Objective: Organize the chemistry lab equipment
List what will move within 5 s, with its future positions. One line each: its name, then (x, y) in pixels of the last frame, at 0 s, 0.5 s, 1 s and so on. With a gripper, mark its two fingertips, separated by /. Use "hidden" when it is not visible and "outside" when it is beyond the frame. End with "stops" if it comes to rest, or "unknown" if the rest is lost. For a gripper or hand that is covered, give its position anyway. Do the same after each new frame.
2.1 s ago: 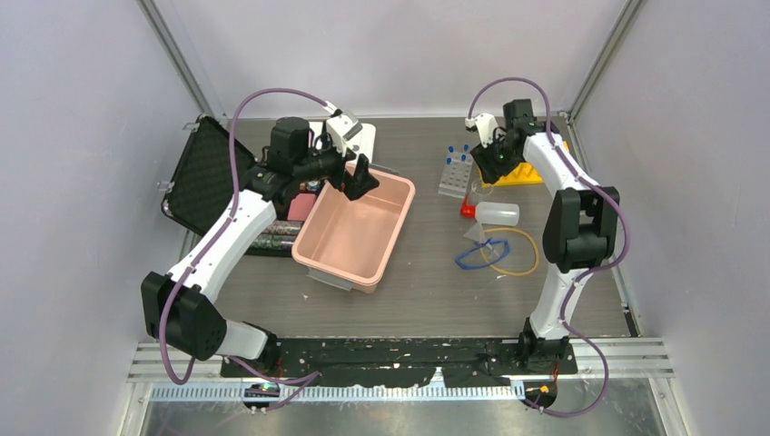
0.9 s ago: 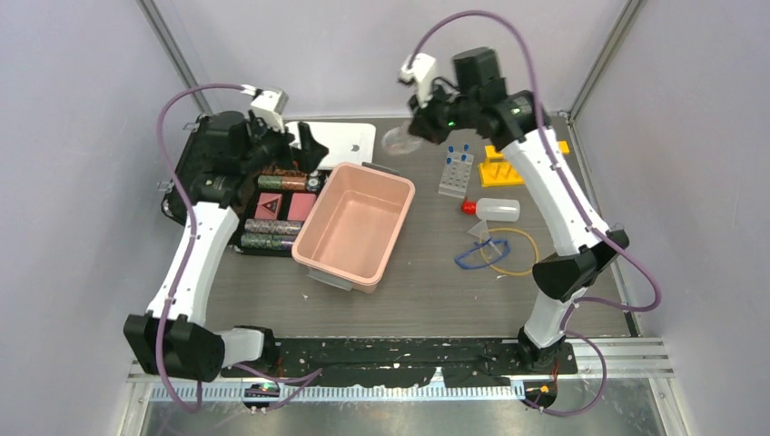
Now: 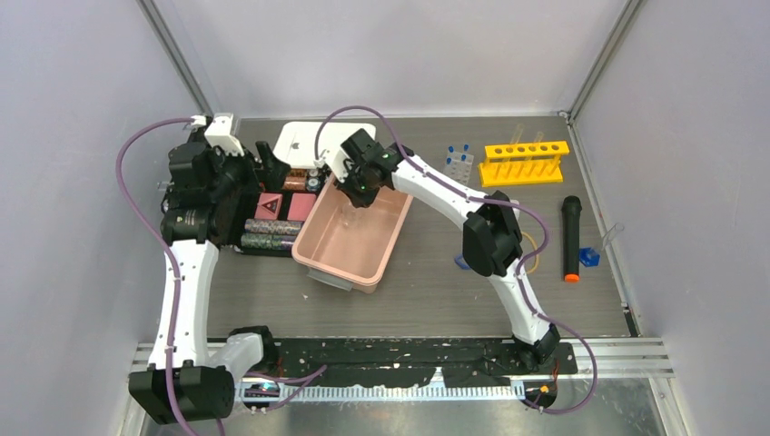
graduated cylinder with blue base: (602, 243) (602, 243) (602, 243) (602, 243) (602, 243) (602, 243) (611, 232) (530, 161) (424, 170) (393, 168) (366, 204)
robot's left gripper: (253, 163)/(288, 164) (255, 166)/(290, 168) (289, 157)/(320, 167) (324, 145)/(351, 161) (330, 128)/(356, 146) (331, 129)/(357, 147) (333, 129)/(358, 149) (376, 136)/(387, 171) (401, 158)/(409, 189) (396, 180)/(398, 183) (367, 218)/(371, 219)
robot's right gripper: (356, 205)/(357, 204) (351, 209)/(358, 195) (472, 145)/(505, 120) (589, 220)/(636, 220) (586, 261)/(628, 263) (585, 242)/(620, 241) (605, 228)/(615, 228) (516, 149)/(523, 144) (417, 158)/(419, 154) (398, 164)/(402, 155) (433, 145)/(451, 133)

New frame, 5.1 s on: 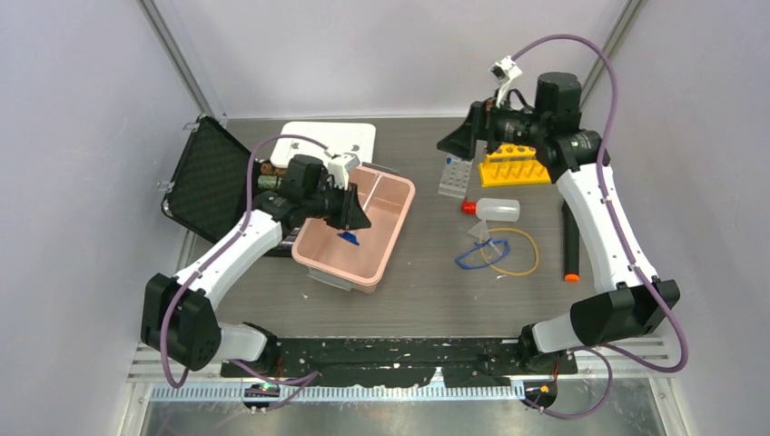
graduated cylinder with blue base: (363, 208) (363, 231) (366, 236) (368, 242) stops
wash bottle with red cap: (492, 210) (492, 210) (492, 210) (480, 199) (448, 172) (397, 168) (366, 203) (335, 238) (325, 251) stops
blue safety glasses: (482, 254) (482, 254) (482, 254) (482, 254) (482, 254) (482, 254) (482, 254) (482, 254) (482, 253) (477, 244) (426, 170)
robot's left gripper: (366, 221)/(370, 223) (366, 239)/(370, 240) (363, 239)/(379, 241) (363, 225)/(388, 231) (349, 198)/(379, 209) (284, 154)/(319, 152) (267, 149)/(304, 147) (284, 148)/(318, 149) stops
robot's right gripper: (438, 145)/(457, 133) (479, 198)/(502, 177) (497, 218)/(509, 190) (497, 221)/(501, 196) (503, 197)/(506, 185) (393, 183)/(392, 166) (367, 232)/(365, 198) (483, 244)/(491, 217) (482, 277)/(483, 251) (476, 262)/(476, 259) (426, 182)/(425, 179)

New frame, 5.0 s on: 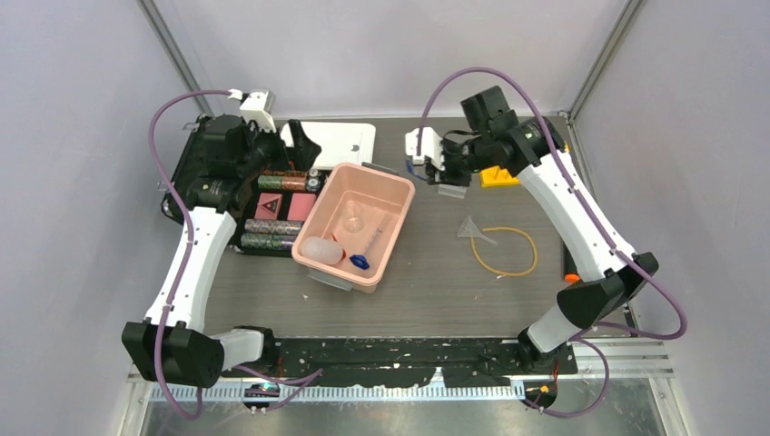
blue safety glasses: (431, 170) (398, 200) (383, 231) stops
clear plastic funnel: (473, 230) (474, 228) (475, 227) (474, 227) (473, 227) (463, 228) (417, 229) (371, 231) (353, 232) stops
robot's left gripper: (286, 143)/(320, 146) (280, 144)/(315, 147) (277, 146)/(312, 148) (278, 136)/(313, 139) (278, 136)/(313, 141) (275, 130)/(310, 135) (278, 139)/(312, 145) (277, 145)/(312, 151) (284, 144)/(317, 150) stops
robot's right gripper: (427, 182)/(427, 179) (362, 229)/(361, 227) (363, 224)/(356, 202) (472, 211)/(479, 194) (478, 231)/(482, 220) (481, 236)/(481, 235) (418, 165)/(418, 163) (369, 219)/(368, 202) (479, 206)/(489, 185) (515, 230)/(526, 214) (513, 226)/(513, 225)

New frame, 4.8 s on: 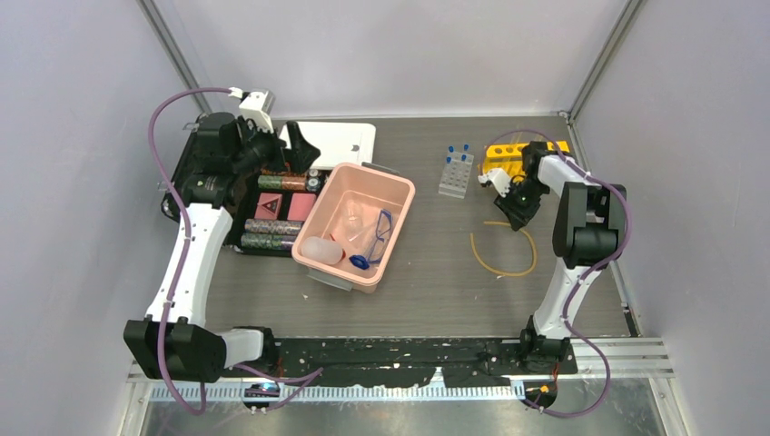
small clear glass flask: (353, 218) (353, 218) (353, 218) (353, 218) (354, 219) (357, 219) (359, 220) (376, 227) (393, 235) (404, 238) (413, 238)
graduated cylinder with blue base: (369, 243) (369, 243) (369, 243) (369, 243) (371, 244) (373, 245) (375, 245) (389, 254) (401, 266) (407, 270) (413, 271)
wash bottle with red cap: (325, 251) (325, 251) (325, 251) (325, 251) (326, 251) (327, 251) (328, 252) (341, 254) (351, 258) (358, 257) (366, 253)
blue safety glasses: (379, 236) (379, 236) (379, 236) (379, 236) (380, 237) (382, 238) (384, 239) (399, 248) (412, 261) (420, 267) (427, 269)
clear plastic funnel: (353, 232) (353, 232) (353, 232) (353, 232) (354, 233) (356, 233) (358, 234) (375, 242) (390, 250) (399, 252) (405, 253)
yellow rubber tubing: (504, 249) (497, 252) (488, 262) (480, 271) (465, 248) (447, 205) (428, 162) (411, 159) (410, 195) (416, 231) (424, 251)
pink plastic bin: (354, 228) (354, 228) (354, 228) (354, 228) (355, 228) (357, 229) (359, 230) (376, 236) (390, 245) (399, 248) (408, 249)
robot's left gripper: (286, 144)/(318, 149) (287, 144)/(319, 149) (287, 145)/(319, 150) (287, 150)/(319, 154) (287, 149)/(319, 154) (294, 174)/(323, 179) (321, 201)/(331, 204) (342, 206)/(347, 209) (363, 209)/(367, 211) (372, 212)/(375, 214) (379, 211)/(381, 213)
robot's right gripper: (515, 229)/(519, 223) (484, 223)/(484, 222) (465, 253)/(473, 245) (466, 261)/(477, 247) (478, 245)/(478, 245) (458, 122)/(458, 121) (430, 82)/(430, 81) (410, 101)/(410, 100) (411, 138)/(411, 138) (422, 219)/(422, 217) (419, 237)/(416, 209)

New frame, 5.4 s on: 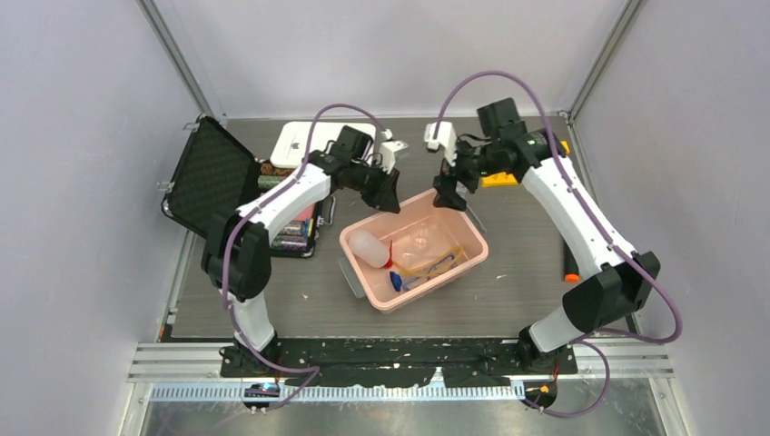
small clear glass flask: (420, 238) (442, 240) (442, 240) (441, 240) (440, 240) (438, 240) (437, 240) (437, 240) (437, 240) hidden hidden
graduated cylinder with blue base: (417, 272) (433, 272) (433, 272) (433, 272) (429, 270) (423, 267) (421, 267) (419, 266) (419, 266) hidden hidden
wash bottle with red cap: (372, 251) (391, 243) (391, 243) (391, 243) (388, 237) (386, 231) (385, 228) (384, 226) (384, 226) hidden hidden
clear plastic funnel: (410, 254) (432, 253) (432, 253) (432, 253) (429, 252) (426, 251) (424, 249) (424, 248) (424, 248) hidden hidden
yellow rubber tubing: (430, 265) (446, 263) (446, 263) (446, 263) (442, 262) (438, 264) (435, 263) (433, 263) (433, 263) hidden hidden
pink plastic bin: (414, 249) (433, 247) (433, 247) (433, 247) (429, 245) (425, 243) (421, 242) (419, 241) (419, 242) (419, 250) (422, 257)
white bin lid: (324, 145) (324, 145) (324, 145) (324, 144) (324, 143) (324, 142) (321, 128) (337, 115) (387, 129) (417, 221) (414, 228)
robot's left gripper: (399, 208)/(401, 210) (414, 179)/(426, 194) (332, 146)/(350, 175) (345, 143)/(351, 172) (354, 149)/(354, 167) (353, 153)/(353, 173) (352, 145)/(352, 147) (347, 100)/(348, 102) (367, 102)/(368, 103) (385, 178)/(386, 177) (373, 186)/(374, 184)
robot's right gripper: (435, 204)/(442, 171) (466, 206)/(480, 179) (435, 208)/(438, 174) (428, 215)/(427, 187) (429, 210)/(430, 198) (431, 208)/(432, 198) (426, 215)/(433, 192) (422, 165)/(439, 140) (464, 120)/(491, 97) (478, 175)/(506, 156) (471, 198)/(494, 184)

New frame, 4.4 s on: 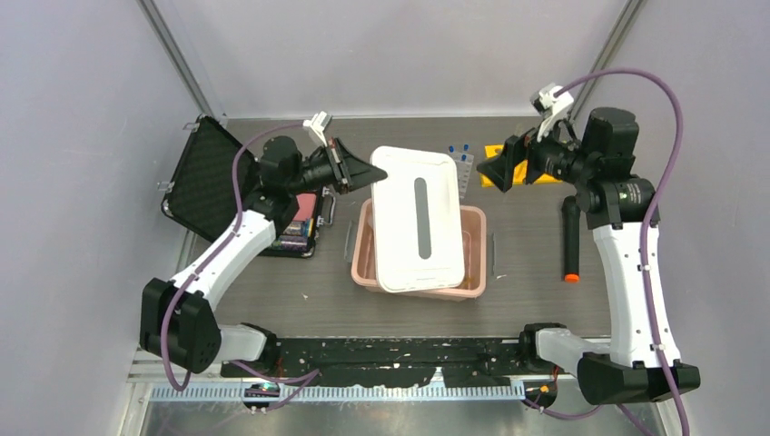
white bin lid: (417, 219) (414, 227) (415, 230) (412, 239) (411, 240) (410, 240) (410, 242) stops
robot's left gripper: (386, 174)/(386, 173) (377, 184)/(377, 182) (368, 200)/(371, 193) (340, 228)/(356, 237) (328, 177)/(337, 206) (345, 186)/(338, 218) (347, 206)/(340, 229) (353, 235)/(348, 255) (342, 206)/(342, 236) (346, 215)/(343, 240) (347, 240)/(341, 264)
robot's right gripper: (480, 165)/(509, 145) (473, 197)/(495, 182) (464, 214)/(483, 200) (471, 223)/(494, 211) (478, 239)/(502, 237) (478, 243)/(491, 250) (472, 224)/(479, 228) (476, 202)/(494, 205) (472, 238)/(490, 220) (468, 242)/(488, 221) (472, 230)/(492, 210)

